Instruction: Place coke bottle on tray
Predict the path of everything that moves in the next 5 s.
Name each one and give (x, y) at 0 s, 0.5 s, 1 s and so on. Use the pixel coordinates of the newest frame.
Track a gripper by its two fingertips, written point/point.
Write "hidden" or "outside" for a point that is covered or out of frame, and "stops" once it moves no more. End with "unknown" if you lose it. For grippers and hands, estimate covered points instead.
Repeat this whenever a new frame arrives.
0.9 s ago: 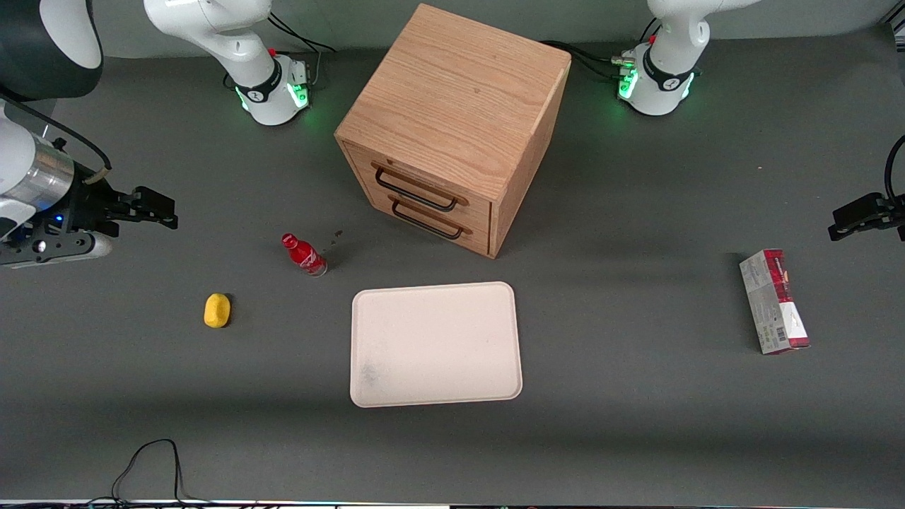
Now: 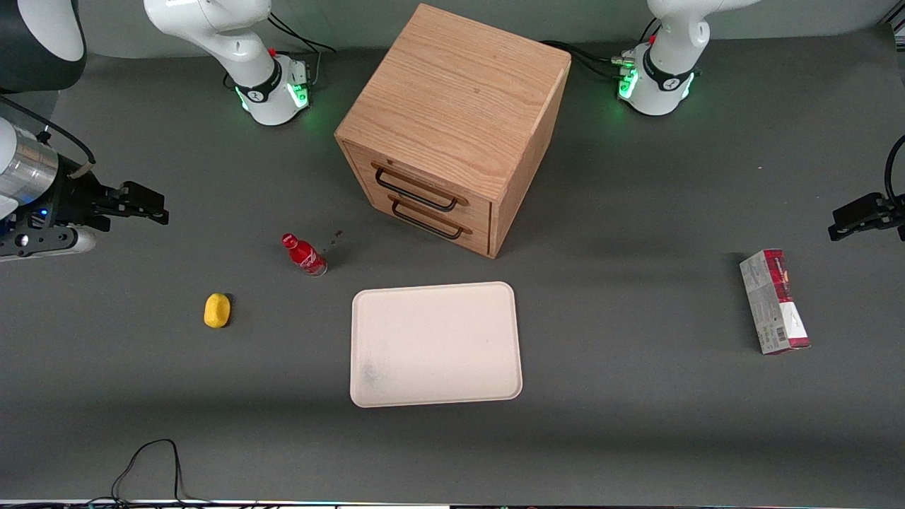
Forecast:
gripper: (112, 225)/(166, 219) (127, 223)/(180, 216) (191, 205)/(245, 200) (199, 208)/(250, 203) (226, 224)/(271, 220) (247, 248)/(289, 246) (264, 248)/(303, 245) (268, 248)/(306, 245) (275, 248)/(303, 246) (288, 247)/(300, 246) (284, 246)/(297, 245)

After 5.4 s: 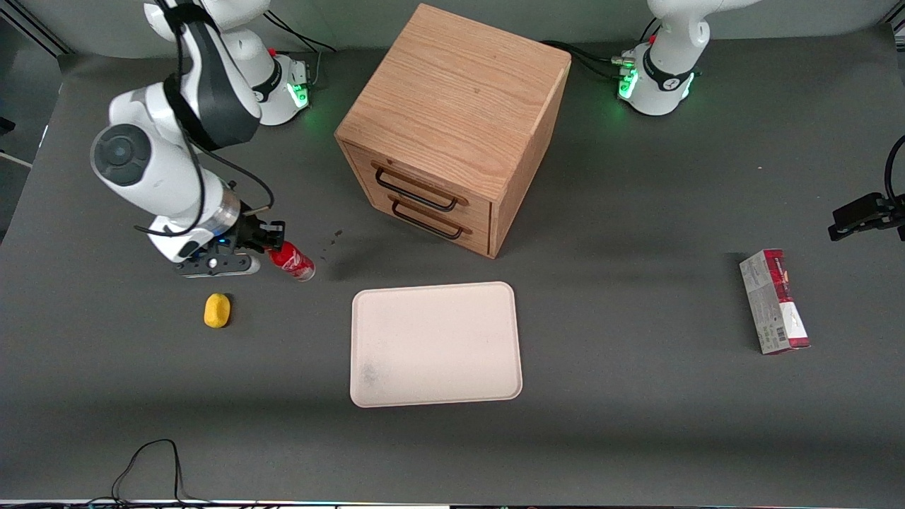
red coke bottle: (290, 259) (270, 279) (266, 301) (324, 328) (347, 347) (364, 362) stops
gripper: (265, 249)/(279, 248) (224, 262)/(240, 261) (233, 294)/(250, 294) (295, 323)/(311, 321) (330, 349)/(345, 348) (340, 355)/(355, 355) (343, 360)/(357, 360) (329, 362)/(365, 360) (324, 363)/(368, 360) (291, 337)/(339, 334) (207, 287)/(258, 282)

